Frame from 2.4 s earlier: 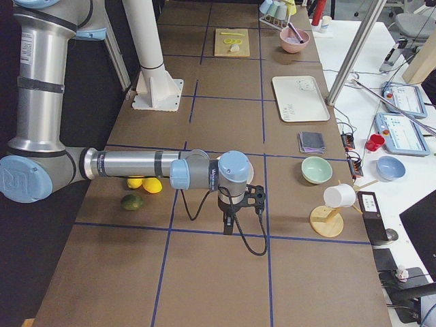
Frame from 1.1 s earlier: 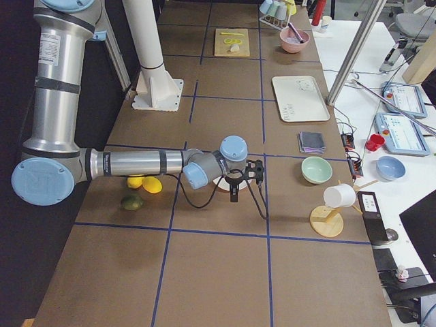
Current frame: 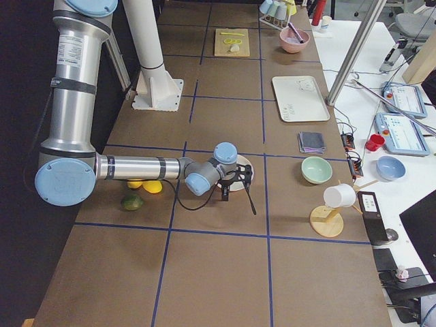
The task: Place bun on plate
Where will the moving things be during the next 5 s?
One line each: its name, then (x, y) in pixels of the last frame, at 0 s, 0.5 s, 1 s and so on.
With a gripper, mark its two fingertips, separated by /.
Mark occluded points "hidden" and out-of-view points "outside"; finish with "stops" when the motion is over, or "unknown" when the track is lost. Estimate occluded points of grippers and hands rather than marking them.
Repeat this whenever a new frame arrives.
round cream plate: (233, 174) (234, 160) (234, 146) (242, 116) (247, 94) (239, 93) (235, 93) stops
left gripper: (225, 200)/(225, 193) (230, 185)/(230, 178) (236, 169)/(235, 164) (243, 135)/(242, 131) (246, 109)/(244, 105) (238, 106)/(236, 103) (236, 106)/(235, 102) (244, 107)/(242, 103) (254, 125)/(252, 120) (268, 162)/(264, 157) (258, 206)/(256, 200)

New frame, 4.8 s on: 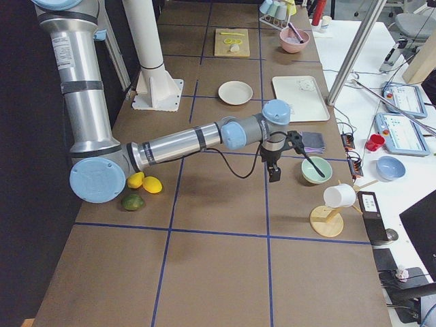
small white bun: (234, 48) (234, 48) (234, 48) (234, 48) (234, 48) (234, 48) (236, 49) (238, 49) (240, 53) (239, 70) (237, 83)
left gripper: (275, 181)/(271, 176) (240, 233)/(239, 225) (233, 241)/(233, 232) (231, 243)/(230, 234) stops
right gripper: outside outside outside (237, 42)/(237, 37) (236, 46)/(236, 42) (235, 49)/(235, 45) (236, 51)/(236, 47) (237, 52)/(238, 49) (238, 57)/(239, 53) (237, 75)/(238, 70) (235, 87)/(237, 82)

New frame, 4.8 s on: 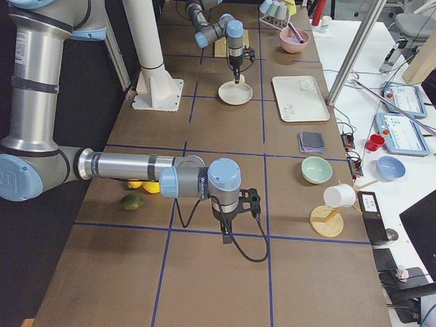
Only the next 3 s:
small white bun: (239, 80) (236, 87) stops
right gripper: (236, 84)/(238, 79) (234, 90)/(235, 86) (237, 80)/(237, 76) (241, 58)/(242, 54) (246, 39)/(247, 35) outside outside

